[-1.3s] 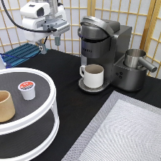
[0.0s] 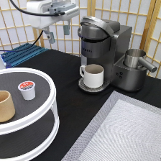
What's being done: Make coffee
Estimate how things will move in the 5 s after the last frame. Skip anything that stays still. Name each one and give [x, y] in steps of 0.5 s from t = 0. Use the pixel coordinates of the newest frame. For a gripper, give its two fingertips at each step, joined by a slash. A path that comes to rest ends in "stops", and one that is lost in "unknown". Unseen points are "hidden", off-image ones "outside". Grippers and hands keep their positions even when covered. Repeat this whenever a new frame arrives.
coffee maker lid with silver handle: [97, 28] [97, 28] [97, 28] [97, 27] [98, 23] [99, 20] [100, 17] [100, 16] stops

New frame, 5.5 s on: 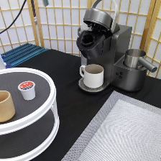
gripper: outside outside outside outside outside outside outside outside/[17, 2] [18, 5]/[18, 10] [22, 11]/[22, 16] [22, 11]/[22, 17]

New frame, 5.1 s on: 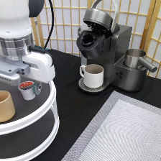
white coffee pod with red label: [27, 90] [33, 80] [39, 69] [48, 57] [60, 43] [71, 30] [78, 25] [83, 23] [85, 29] [86, 35] [87, 38]
gripper: [21, 11]/[21, 16] [22, 13]/[22, 13] outside outside outside outside outside outside outside outside outside

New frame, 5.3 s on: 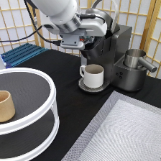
white coffee pod with red label: [87, 39] [87, 36] [87, 34] [87, 33] [87, 34] [88, 37] [88, 37] [88, 37] [88, 37] [90, 37] [93, 37]
coffee maker lid with silver handle: [100, 16] [100, 16] [100, 17] [99, 18] [99, 18] [100, 18] [100, 17] [100, 17] [100, 17] [99, 19] [98, 24]

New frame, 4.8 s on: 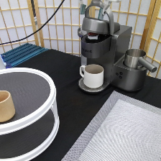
coffee maker lid with silver handle: [98, 22] [97, 27] [97, 28] [97, 27] [97, 27] [97, 30] [97, 31] stops
gripper: outside outside outside outside outside outside [92, 3]/[92, 11] [81, 24]/[81, 30] [79, 13]/[80, 21] outside/[72, 0] outside

